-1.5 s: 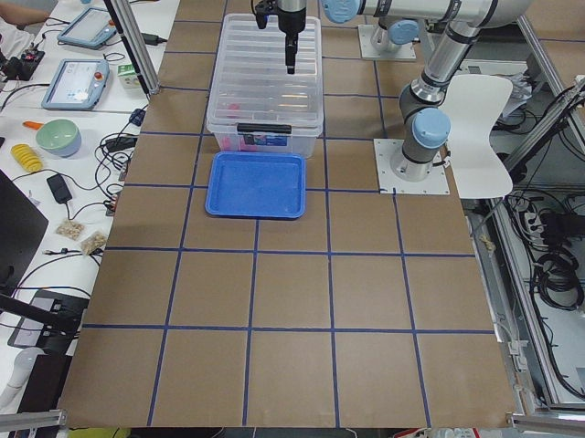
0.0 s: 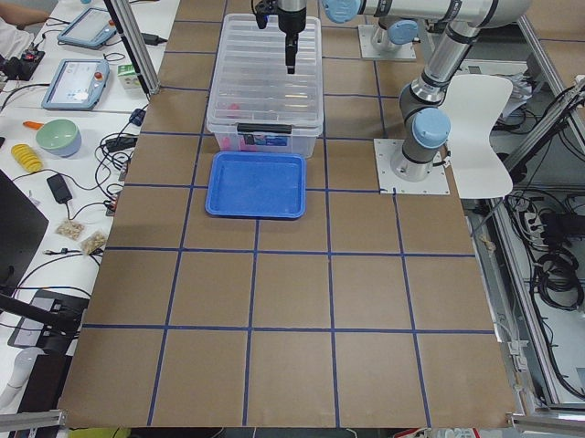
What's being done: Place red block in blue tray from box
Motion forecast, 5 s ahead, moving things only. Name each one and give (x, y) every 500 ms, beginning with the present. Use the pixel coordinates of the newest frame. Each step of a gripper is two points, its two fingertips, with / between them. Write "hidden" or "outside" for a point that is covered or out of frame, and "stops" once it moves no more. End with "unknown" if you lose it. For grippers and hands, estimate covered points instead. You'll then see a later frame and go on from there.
clear plastic box lid: (268, 70) (268, 70) (268, 70) (268, 63) (269, 50) (270, 42) (271, 38) (271, 36) stops
robot's left gripper: (292, 75)/(294, 57) (292, 75)/(294, 57) (292, 75)/(294, 57) (292, 75)/(294, 57) (292, 74)/(294, 57) (291, 75)/(294, 57) (278, 81)/(284, 63) (269, 96)/(281, 80) (264, 109)/(280, 94) (261, 118)/(277, 104) (262, 127)/(279, 114)
robot's right gripper: (286, 7)/outside (281, 22)/(281, 9) (276, 24)/(277, 11) (274, 21)/(275, 9) (275, 12)/outside (276, 5)/outside outside outside outside outside outside

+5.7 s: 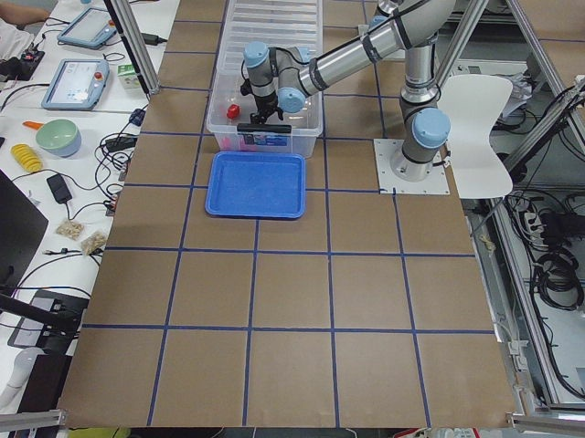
red block: hidden hidden hidden hidden hidden (257, 118) (253, 105) (249, 95) (248, 127) (248, 148) (249, 164)
robot's left gripper: (264, 134)/(281, 121) (264, 137)/(281, 124) (263, 139)/(280, 127) (263, 140)/(278, 129) (265, 137)/(271, 132) (256, 126)/(263, 122) (252, 110)/(259, 105) (247, 100)/(253, 94) (245, 130)/(248, 123) (249, 157)/(250, 149) (249, 175)/(250, 167)

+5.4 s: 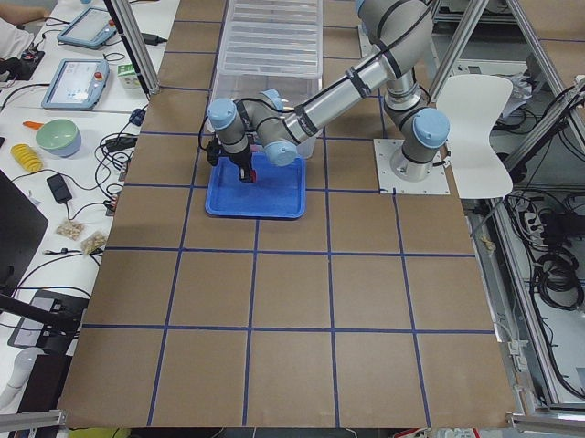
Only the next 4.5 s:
clear plastic box lid: (271, 33) (271, 33) (271, 41) (270, 50) (269, 59) (268, 65) (268, 70) stops
robot's left gripper: (251, 182)/(251, 174) (255, 186)/(255, 178) (254, 191)/(254, 183) (252, 193)/(252, 175) (251, 176)/(251, 155) (254, 132)/(255, 112) (267, 87)/(270, 68) (284, 76)/(287, 58) stops
robot's right gripper: outside outside outside (279, 1)/outside (275, 12)/(276, 1) (273, 19)/(275, 7) (269, 10)/outside outside outside outside

